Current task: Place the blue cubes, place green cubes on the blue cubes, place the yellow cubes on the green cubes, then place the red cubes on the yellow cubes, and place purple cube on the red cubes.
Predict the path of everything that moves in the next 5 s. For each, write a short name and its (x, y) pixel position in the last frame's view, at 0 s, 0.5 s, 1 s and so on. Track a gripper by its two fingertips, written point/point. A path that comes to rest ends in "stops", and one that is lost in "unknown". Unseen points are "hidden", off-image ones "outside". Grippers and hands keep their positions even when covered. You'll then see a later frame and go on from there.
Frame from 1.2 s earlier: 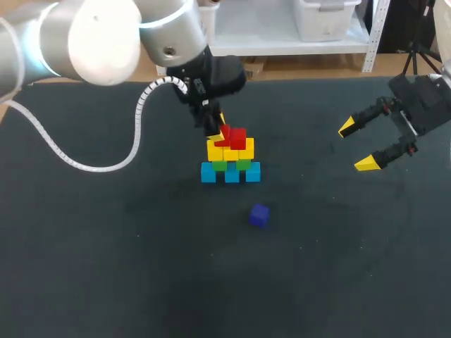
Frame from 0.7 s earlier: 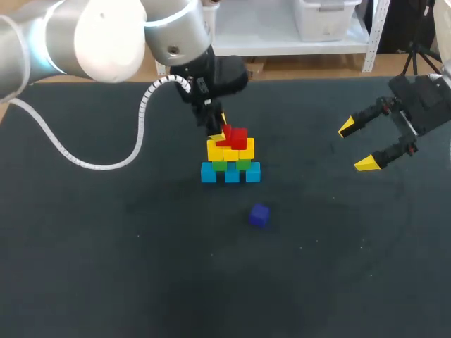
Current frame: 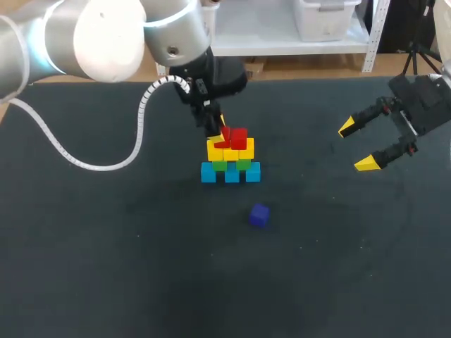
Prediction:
purple cube: (259, 215) (259, 215) (259, 215) (259, 215) (259, 215) (259, 215) (259, 215) (259, 215) (259, 216) (256, 209) (244, 172)
robot's left gripper: (220, 128)/(219, 138) (221, 129)/(220, 139) (221, 126)/(220, 144) (217, 115)/(215, 143) (213, 113)/(199, 150) (237, 162)/(212, 202) (267, 193)/(249, 232) (270, 197)/(256, 233) (266, 203)/(255, 228) (259, 206)/(255, 217) (247, 168)/(242, 179)

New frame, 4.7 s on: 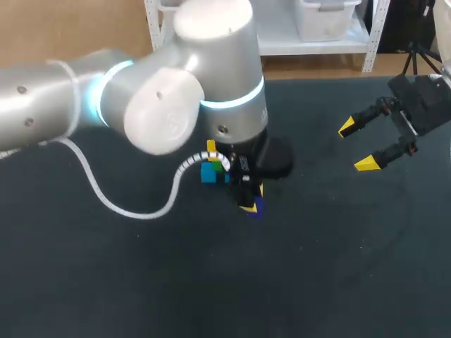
purple cube: (254, 205) (237, 151) (231, 128) stops
robot's left gripper: (257, 196)/(252, 207) (239, 137)/(235, 148) (230, 117)/(229, 129) (231, 116)/(231, 128) (232, 116)/(233, 127) (231, 117)/(231, 128) (231, 117)/(231, 128) (231, 117)/(231, 128) (231, 117)/(231, 128) (230, 114)/(230, 130) (232, 83)/(229, 118)

